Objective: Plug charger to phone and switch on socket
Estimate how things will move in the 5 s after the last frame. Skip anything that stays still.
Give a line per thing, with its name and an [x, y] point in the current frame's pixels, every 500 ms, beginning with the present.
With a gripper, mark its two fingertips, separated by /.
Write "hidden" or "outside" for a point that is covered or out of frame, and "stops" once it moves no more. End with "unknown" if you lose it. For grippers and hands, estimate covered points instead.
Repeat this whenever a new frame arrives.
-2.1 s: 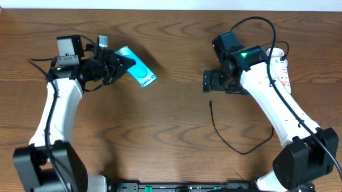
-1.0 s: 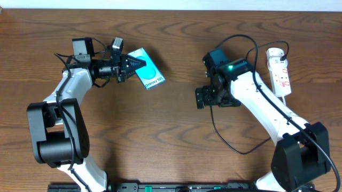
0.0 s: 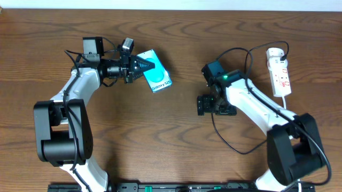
robot's right gripper: [201, 113]/[223, 113] [200, 111]/[219, 113] [207, 107]/[226, 110] [206, 108]/[223, 110] [203, 109]/[220, 110] [202, 109]/[219, 110] [202, 109]/[219, 110] [203, 110]/[219, 111] [203, 112]/[220, 113] [203, 110]/[218, 111] [206, 109]/[216, 110]

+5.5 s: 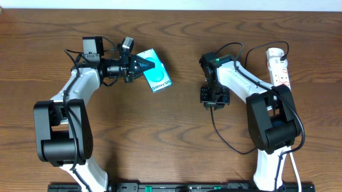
blue-screen Galaxy phone: [154, 70] [154, 70] [154, 70] [154, 70] [154, 70] [154, 70] [153, 70] [147, 68] [142, 67] [141, 64] [139, 55]
black charger cable: [252, 109] [252, 109] [251, 109] [251, 109] [250, 109] [249, 108] [244, 104] [238, 102] [231, 100] [224, 96] [222, 95]
robot's left gripper: [154, 66]/[154, 65] [154, 66]/[154, 65] [154, 66]/[154, 65] [154, 66]/[154, 65] [154, 66]/[154, 65] [154, 66]/[154, 65] [154, 66]/[154, 65] [146, 63]/[146, 63] [141, 62]/[141, 62] [141, 61]/[141, 60] [139, 51]/[139, 50]
robot's right gripper: [207, 108]/[214, 109] [208, 108]/[212, 108] [206, 109]/[209, 110] [206, 110]/[208, 110] [207, 110]/[207, 110] [207, 112]/[207, 112] [192, 96]/[192, 96] [181, 97]/[181, 97] [171, 100]/[171, 100] [162, 90]/[162, 90] [161, 92]/[161, 92]

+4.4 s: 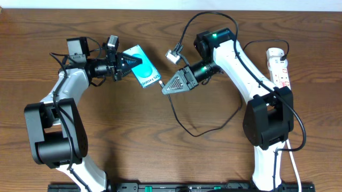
blue-screen Galaxy phone: [142, 66] [139, 55] [139, 54] [139, 54] [139, 54] [138, 54] [141, 54] stops
robot's left gripper: [141, 62]/[141, 61] [139, 51]/[139, 50] [139, 50]/[139, 50] [139, 49]/[139, 48] [138, 50]/[138, 49] [138, 50]/[138, 49] [142, 50]/[142, 50] stops
robot's right gripper: [163, 92]/[163, 92] [161, 91]/[161, 91] [159, 86]/[159, 86] [158, 87]/[158, 87] [151, 93]/[151, 93] [158, 86]/[158, 86] [157, 84]/[157, 84] stops

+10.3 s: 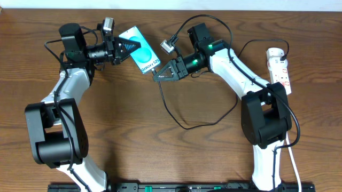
blue-screen Galaxy phone: [139, 50] [140, 50] [141, 50] [142, 49] [142, 49] [143, 49] [145, 51] [148, 54] [147, 53] [146, 53] [145, 64]
robot's left gripper: [140, 46]/[140, 46] [140, 46]/[140, 46] [142, 46]/[142, 46] [143, 46]/[143, 46] [143, 46]/[143, 46] [143, 46]/[143, 46] [149, 49]/[149, 49] stops
robot's right gripper: [154, 78]/[154, 78] [154, 78]/[154, 78] [155, 78]/[155, 78] [156, 76]/[156, 76] [158, 74]/[158, 74] [159, 73]/[159, 73] [160, 70]/[161, 71] [160, 69]/[161, 72] [177, 58]/[181, 62] [199, 74]/[215, 81] [217, 69]/[242, 73]

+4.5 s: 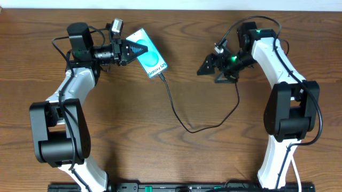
blue-screen Galaxy phone: [146, 53] [145, 64] [144, 76] [142, 87] [135, 97] [133, 102] [134, 107] [133, 107] [133, 107] [135, 106] [137, 105]
black charger cable: [223, 93] [224, 97] [226, 101] [227, 105] [223, 108] [222, 109] [221, 111] [221, 111] [222, 111] stops
robot's left gripper: [147, 49]/[147, 49] [147, 51]/[147, 51] [147, 57]/[147, 56] [140, 84]/[141, 84] [133, 94]/[133, 94] [130, 98]/[131, 97] [131, 105]/[132, 104] [130, 105]/[132, 104] [127, 107]/[131, 104] [127, 107]/[131, 104] [125, 109]/[133, 104]
robot's right gripper: [199, 74]/[215, 81] [217, 69]/[242, 73] [219, 76]/[246, 79] [215, 78]/[242, 81] [211, 80]/[238, 82] [208, 81]/[235, 83] [205, 83]/[232, 83] stops

